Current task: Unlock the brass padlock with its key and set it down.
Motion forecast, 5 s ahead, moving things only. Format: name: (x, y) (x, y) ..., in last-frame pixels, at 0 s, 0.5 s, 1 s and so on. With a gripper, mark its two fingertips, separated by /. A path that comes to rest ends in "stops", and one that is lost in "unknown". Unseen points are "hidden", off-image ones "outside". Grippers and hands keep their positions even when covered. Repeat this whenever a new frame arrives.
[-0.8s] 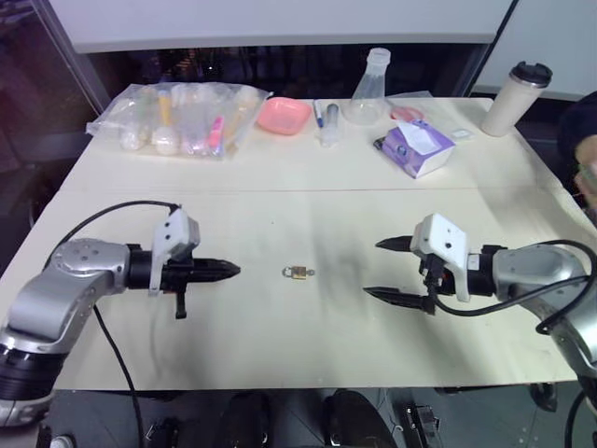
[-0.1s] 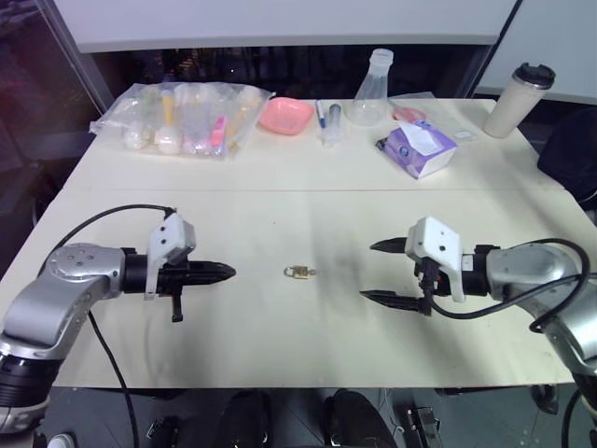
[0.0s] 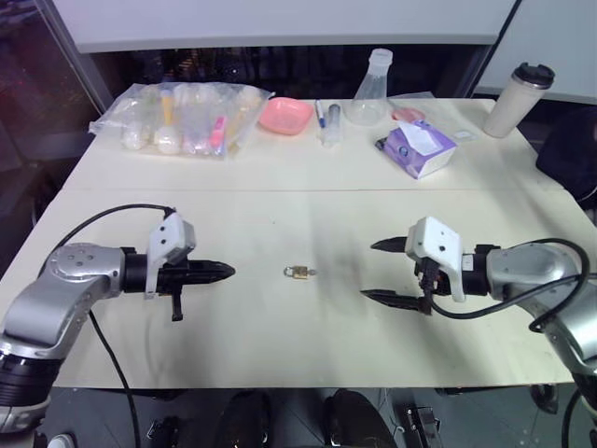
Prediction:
brass padlock: (297, 273) (298, 272) (299, 272) (302, 272) (288, 250) (291, 233) (293, 219) (298, 227) (296, 223) (296, 217) (294, 215)
small silver key: (312, 273) (313, 272) (314, 272) (317, 273) (302, 252) (306, 236) (309, 223) (313, 230) (312, 225) (314, 220) hidden
left gripper: (235, 270)/(235, 273) (268, 259)/(270, 279) (301, 249)/(304, 286) (310, 262)/(312, 282) (298, 246)/(298, 259) (301, 230)/(301, 244) (304, 217)/(305, 231) (309, 222)/(309, 236) (308, 219)/(308, 234) (308, 215)/(309, 229) (308, 213)/(307, 227)
right gripper: (370, 246)/(360, 291) (373, 244)/(360, 288) (375, 242)/(359, 286) (378, 240)/(360, 284) (364, 214)/(349, 257) (333, 214)/(326, 238) (307, 216)/(307, 223) (310, 227)/(310, 230) (312, 215)/(313, 228) (308, 195)/(311, 228) (303, 206)/(304, 222)

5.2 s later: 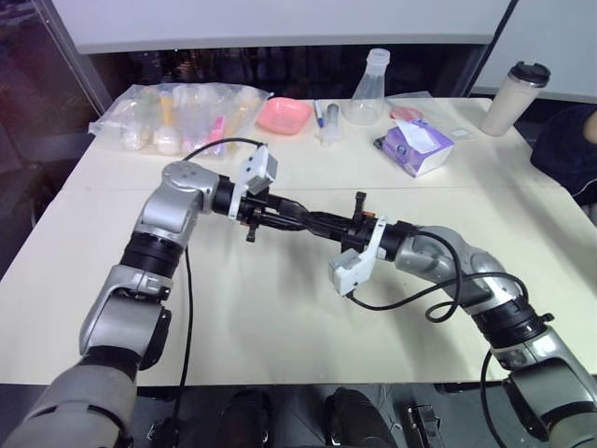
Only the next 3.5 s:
brass padlock: (293, 215) (293, 216) (296, 217) (296, 217) (298, 217) (302, 221) (296, 245) (300, 249)
left gripper: (308, 212)/(306, 227) (304, 203)/(303, 223) (286, 176)/(293, 204) (291, 204)/(291, 207) (282, 219)/(282, 222) (246, 214)/(246, 217) (248, 215)/(248, 217) (253, 210)/(253, 213)
right gripper: (300, 214)/(300, 219) (300, 214)/(301, 220) (301, 212)/(301, 219) (301, 212)/(303, 219) (303, 212)/(304, 220) (305, 218)/(306, 224) (299, 242)/(300, 248) (320, 233)/(325, 267)

